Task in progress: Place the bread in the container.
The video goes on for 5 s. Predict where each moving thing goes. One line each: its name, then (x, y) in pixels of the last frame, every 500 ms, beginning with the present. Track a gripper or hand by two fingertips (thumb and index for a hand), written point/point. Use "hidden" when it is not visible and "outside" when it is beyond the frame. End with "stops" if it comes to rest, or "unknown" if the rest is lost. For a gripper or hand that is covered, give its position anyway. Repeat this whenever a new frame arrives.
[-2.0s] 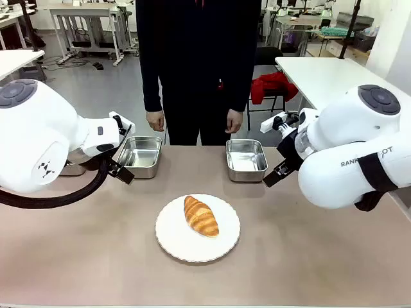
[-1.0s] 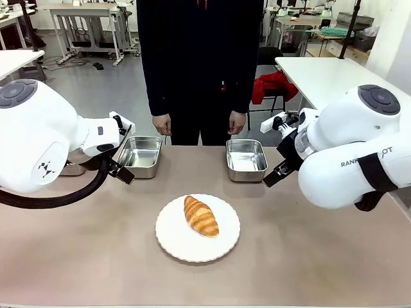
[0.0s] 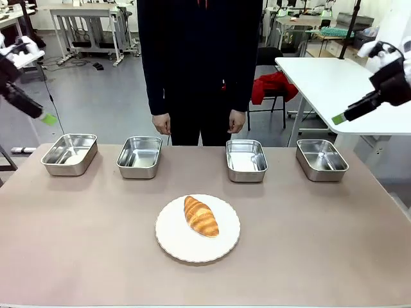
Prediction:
robot's left gripper: (51, 123)/(40, 110) (45, 124)/(36, 110) (19, 117)/(13, 105) outside outside outside outside stops
robot's right gripper: (349, 113)/(334, 123) (351, 117)/(336, 127) (395, 95)/(379, 105) outside outside outside outside stops

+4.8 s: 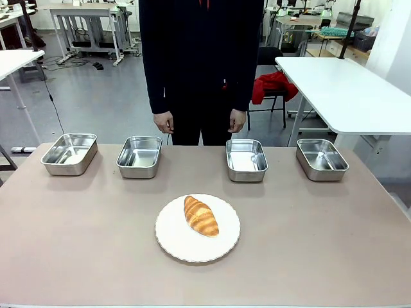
hand on the left: (172, 129)/(171, 133) (172, 129)/(171, 133) (173, 129)/(172, 133) (168, 129)/(167, 134) (135, 128)/(129, 134) (95, 125)/(83, 134) stops
hand on the right: (231, 127)/(229, 131) (231, 127)/(229, 131) (232, 127)/(229, 131) (231, 127)/(229, 131) (232, 127)/(229, 131) (232, 126)/(231, 131) (248, 124)/(247, 128) (252, 124)/(251, 128) (244, 125)/(242, 129) (233, 126)/(231, 130) (231, 126)/(229, 131)
robot's left gripper: outside outside outside outside outside outside outside outside outside (69, 111)/(51, 112) (147, 149)/(123, 153)

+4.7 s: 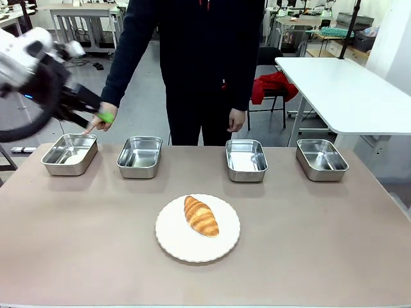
robot's left gripper: (111, 121)/(90, 126) (142, 143)/(118, 147) (145, 140)/(120, 145) (199, 179)/(166, 187) (208, 194)/(175, 205) (207, 198)/(175, 210) (215, 206)/(186, 221) (216, 212)/(187, 225) (211, 216)/(185, 225) (206, 218)/(192, 223) (207, 216)/(193, 221)

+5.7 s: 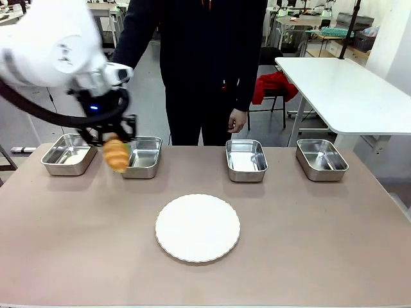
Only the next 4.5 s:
golden croissant: (116, 153) (92, 157) (67, 148) (53, 139) (59, 138) (65, 141) (71, 150) (77, 155) stops
hand on the left: (97, 126)/(83, 134) (96, 126)/(83, 134) (96, 126)/(83, 134) (96, 126)/(83, 134) (96, 126)/(83, 134) (96, 126)/(83, 134) (96, 126)/(83, 134) (96, 126)/(83, 134) (112, 128)/(101, 135) (136, 130)/(128, 135)
robot's left gripper: (124, 153)/(107, 155) (105, 157)/(90, 159) (88, 152)/(73, 152) (58, 141)/(47, 139) (73, 145)/(62, 143) (76, 143)/(62, 140) (78, 142)/(58, 137) (78, 142)/(58, 137) (78, 142)/(58, 137) (72, 139)/(48, 134)

